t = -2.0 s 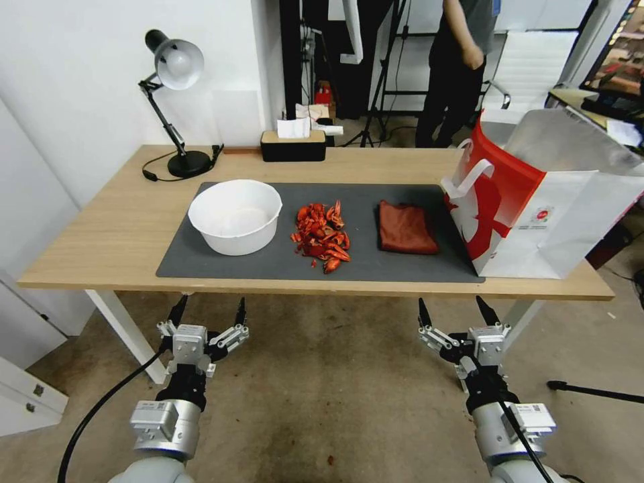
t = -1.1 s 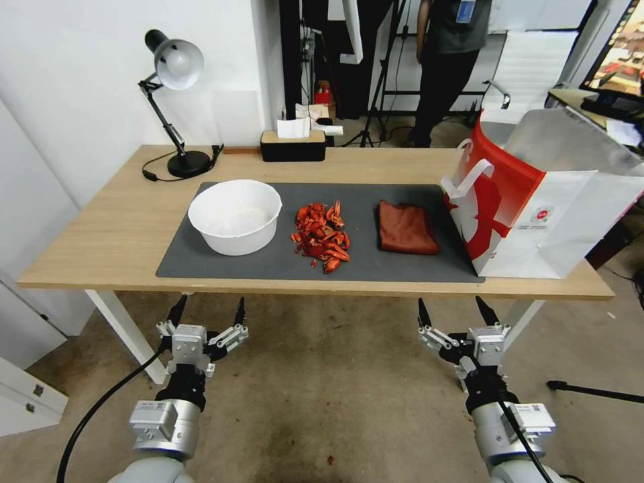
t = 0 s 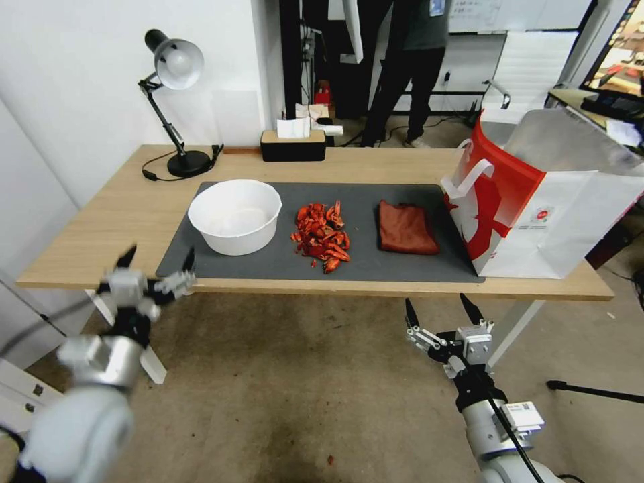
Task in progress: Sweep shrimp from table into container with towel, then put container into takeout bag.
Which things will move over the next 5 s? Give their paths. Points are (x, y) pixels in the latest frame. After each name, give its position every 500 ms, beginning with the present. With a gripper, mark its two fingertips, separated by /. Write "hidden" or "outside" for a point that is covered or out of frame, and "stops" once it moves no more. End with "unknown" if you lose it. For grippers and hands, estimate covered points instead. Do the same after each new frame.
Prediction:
white plastic bowl: (235, 216) (235, 216) (235, 216) (235, 216) (235, 216) (235, 216) (227, 209) (234, 226) (267, 305) (265, 352) (258, 358)
robot's left gripper: (137, 241)/(192, 245) (165, 185)/(205, 217) (199, 213)/(205, 259) (217, 215)/(208, 258) (233, 212)/(218, 251) (223, 232)/(215, 249) (217, 246)/(217, 246) (209, 261)/(208, 261) (231, 332)/(231, 333) (230, 398)/(230, 398) (215, 389)/(215, 389)
robot's right gripper: (462, 296)/(409, 300) (457, 292)/(404, 299) (457, 298)/(404, 304) (464, 305)/(412, 310) (471, 309)/(418, 313) (477, 311)/(423, 314) (478, 312)/(424, 315) (474, 313)/(420, 316) (473, 311)/(419, 315) (477, 315)/(421, 319) (481, 311)/(423, 316)

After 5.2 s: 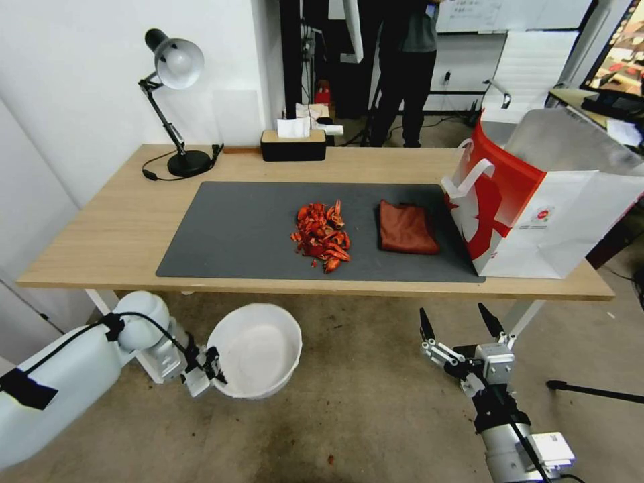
white plastic bowl: (254, 350) (264, 342) (275, 335) (281, 330) (280, 330) (278, 330) (277, 331) (275, 332) (273, 329) (277, 327) (296, 326)
reddish-brown towel: (406, 228) (406, 228) (406, 228) (406, 228) (406, 228) (405, 228) (405, 226) (400, 221) (379, 203) (355, 191) (347, 200)
robot's left gripper: (225, 379)/(225, 379) (242, 353)/(241, 353) (246, 350)/(246, 351) (247, 347)/(247, 347) (245, 350)/(244, 351) (244, 353)/(244, 353) (244, 355)/(243, 355) (243, 355)/(242, 355) (240, 352)/(240, 352) (244, 351)/(244, 351) (263, 344)/(262, 344)
robot's right gripper: (480, 305)/(423, 309) (480, 287)/(427, 286) (458, 261)/(415, 261) (435, 226)/(395, 229) (424, 215)/(383, 216) (429, 227)/(389, 225) (418, 233)/(390, 231) (406, 233)/(400, 233) (381, 199)/(379, 199) (360, 199)/(358, 200) (354, 210)/(352, 210)

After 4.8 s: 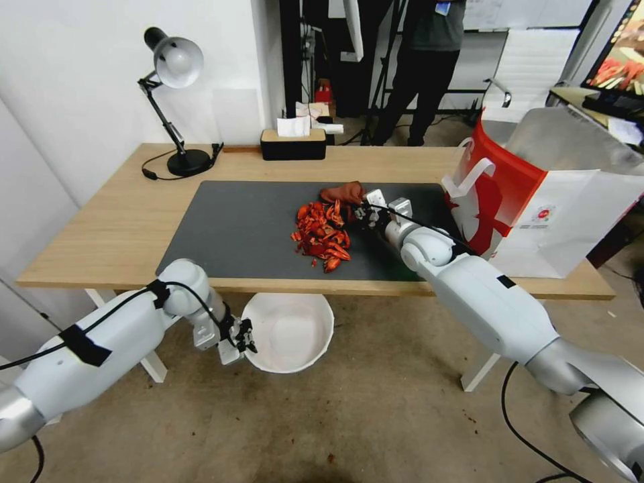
white plastic bowl: (287, 328) (309, 324) (311, 322) (308, 320) (305, 319) (300, 318) stops
pile of red shrimp shells: (321, 234) (321, 234) (321, 237) (320, 243) (318, 249) (313, 254) (308, 264) (304, 275) (300, 287) (298, 292) (297, 294)
reddish-brown towel: (344, 196) (351, 206) (360, 220) (359, 232) (356, 243) (352, 252) (344, 259) (335, 266) (326, 273) (317, 283) (313, 292)
robot's left gripper: (255, 349)/(254, 349) (274, 342)/(274, 342) (276, 337)/(276, 338) (273, 338)/(273, 338) (269, 337)/(269, 337) (265, 337)/(265, 337) stops
robot's right gripper: (354, 202)/(352, 203) (361, 215)/(360, 216) (368, 229)/(366, 230) (365, 242)/(364, 244) (363, 256)/(362, 257) (358, 264)/(356, 265) (352, 272)/(351, 273) (346, 278)/(344, 280) (339, 284)/(337, 286) (330, 293)/(328, 295) (326, 302)/(324, 304)

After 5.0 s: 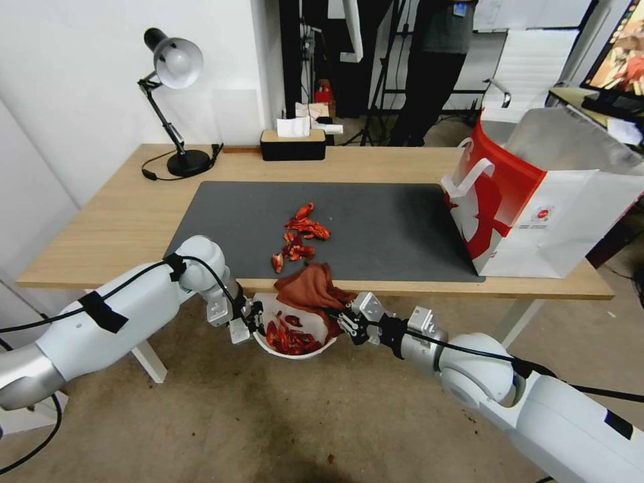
white plastic bowl: (296, 315) (294, 315) (293, 315) (288, 314) (284, 314) (282, 314) (279, 313) (276, 313) stops
pile of red shrimp shells: (297, 294) (296, 294) (295, 293) (292, 292) (290, 292) (288, 292) (286, 292) (282, 295) (279, 299) (278, 302) (277, 306)
reddish-brown towel: (313, 292) (311, 288) (313, 251) (318, 222) (324, 193) (317, 203) (312, 212) (304, 223) (299, 233) (301, 241) (300, 249)
robot's left gripper: (263, 333)/(262, 333) (260, 333)/(260, 333) (258, 332)/(258, 332) (254, 329)/(253, 330) (249, 330)/(249, 331) (249, 330)/(249, 330) (244, 329)/(244, 330) stops
robot's right gripper: (326, 302)/(324, 304) (328, 295)/(326, 297) (330, 253)/(328, 255) (332, 174)/(330, 175) (335, 193)/(333, 194) (329, 215)/(327, 216) (326, 225)/(325, 227) (316, 239)/(315, 240) (312, 248)/(311, 250) (316, 255)/(315, 257) (312, 264)/(311, 266)

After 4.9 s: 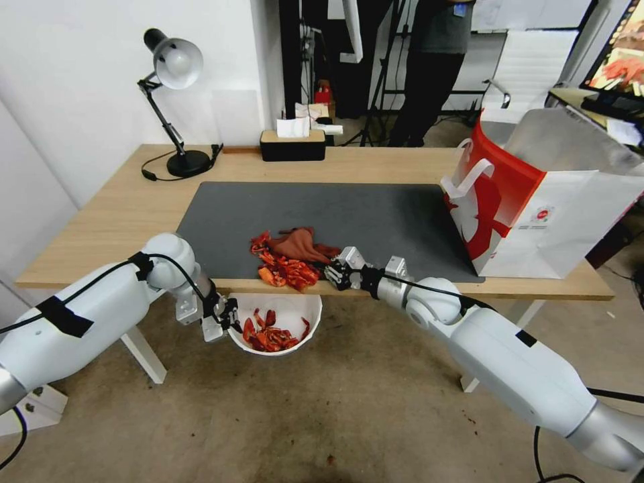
white plastic bowl: (274, 312) (273, 312) (273, 312) (271, 313) (266, 314) (261, 315) (255, 315) (251, 313) (248, 312) stops
pile of red shrimp shells: (278, 305) (274, 311) (273, 323) (272, 327) (268, 328) (263, 328) (258, 328) (254, 326) (251, 326) stops
reddish-brown towel: (301, 247) (295, 258) (291, 271) (283, 284) (283, 284) (280, 219) (272, 206) (260, 222) (256, 243) (254, 272) (249, 287)
robot's left gripper: (239, 330)/(239, 330) (237, 331)/(237, 331) (237, 330)/(237, 330) (236, 331)/(236, 331) (232, 331)/(232, 331) (226, 334)/(226, 334) (219, 335)/(219, 335) (217, 333)/(217, 334) stops
robot's right gripper: (314, 262)/(313, 263) (309, 274)/(308, 276) (305, 285)/(303, 287) (298, 298)/(297, 300) (298, 294)/(296, 296) (295, 216)/(294, 217) (282, 201)/(281, 202) (273, 235)/(271, 236) (269, 253)/(268, 254) (270, 282)/(269, 284) (264, 294)/(263, 296)

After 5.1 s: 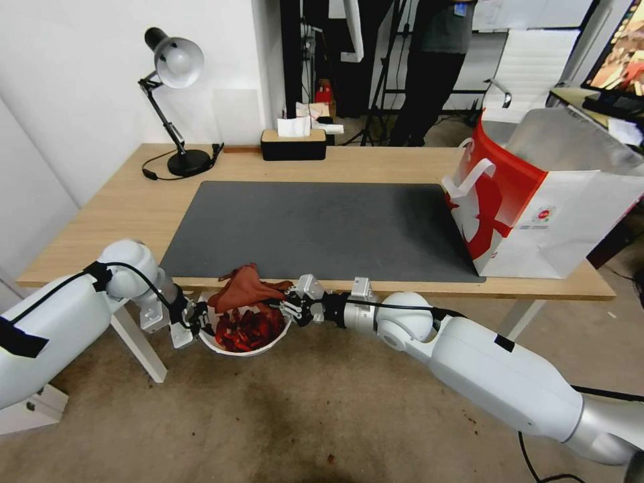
white plastic bowl: (245, 312) (245, 322) (238, 335) (227, 348) (222, 353) (228, 358) (230, 357) (227, 356) (227, 323) (227, 265) (224, 234)
pile of red shrimp shells: (249, 329) (248, 339) (241, 353) (230, 367) (226, 373) (232, 377) (234, 376) (232, 376) (235, 344) (240, 285) (240, 253)
reddish-brown towel: (248, 290) (293, 205) (364, 207) (372, 225) (373, 239) stops
robot's left gripper: (211, 333)/(211, 334) (209, 344)/(209, 344) (202, 357)/(201, 357) (189, 370)/(189, 370) (183, 374)/(183, 374) (191, 379)/(191, 379) (193, 378)/(192, 379) (190, 377)/(189, 377) (194, 345)/(194, 345) (197, 298)/(197, 298) (219, 261)/(219, 261)
robot's right gripper: (263, 294)/(262, 296) (309, 209)/(307, 210) (372, 212)/(367, 213) (403, 221)/(375, 226) (417, 227)/(377, 231) (433, 236)/(392, 236) (461, 298)/(415, 298) (455, 324)/(410, 323) (436, 330)/(391, 335) (427, 327)/(381, 336) (433, 329)/(386, 337)

